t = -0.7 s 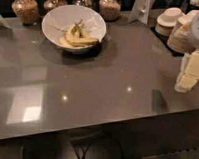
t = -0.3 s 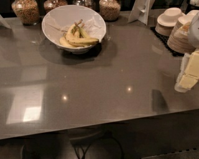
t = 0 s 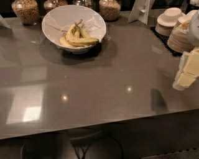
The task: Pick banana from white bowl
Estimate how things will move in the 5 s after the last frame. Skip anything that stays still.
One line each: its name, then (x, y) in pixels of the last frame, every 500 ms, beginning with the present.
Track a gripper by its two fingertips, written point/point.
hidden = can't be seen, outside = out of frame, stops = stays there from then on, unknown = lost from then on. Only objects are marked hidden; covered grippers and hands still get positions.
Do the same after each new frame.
robot gripper: (182, 88)/(176, 87) (165, 78)/(160, 76) (146, 68)/(142, 66) (127, 59)/(123, 57) (113, 54)/(109, 52) (101, 50)/(97, 47) (89, 46)/(86, 43) (82, 42)/(80, 39) (75, 38)/(75, 35) (70, 36)/(71, 32) (70, 40)/(70, 35)

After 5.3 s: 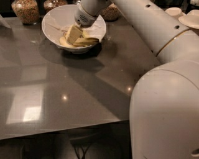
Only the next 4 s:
spotted yellow banana: (79, 39) (79, 39) (79, 39) (79, 38) (80, 38) (81, 37) (83, 34) (86, 30) (88, 25)
robot gripper: (69, 44)/(69, 38) (70, 46)/(71, 40) (70, 47)/(72, 40) (72, 47)/(74, 40) (76, 48)/(78, 40) (79, 46)/(81, 39) (82, 43)/(83, 36) (84, 39)/(85, 33) (86, 34)/(87, 29)

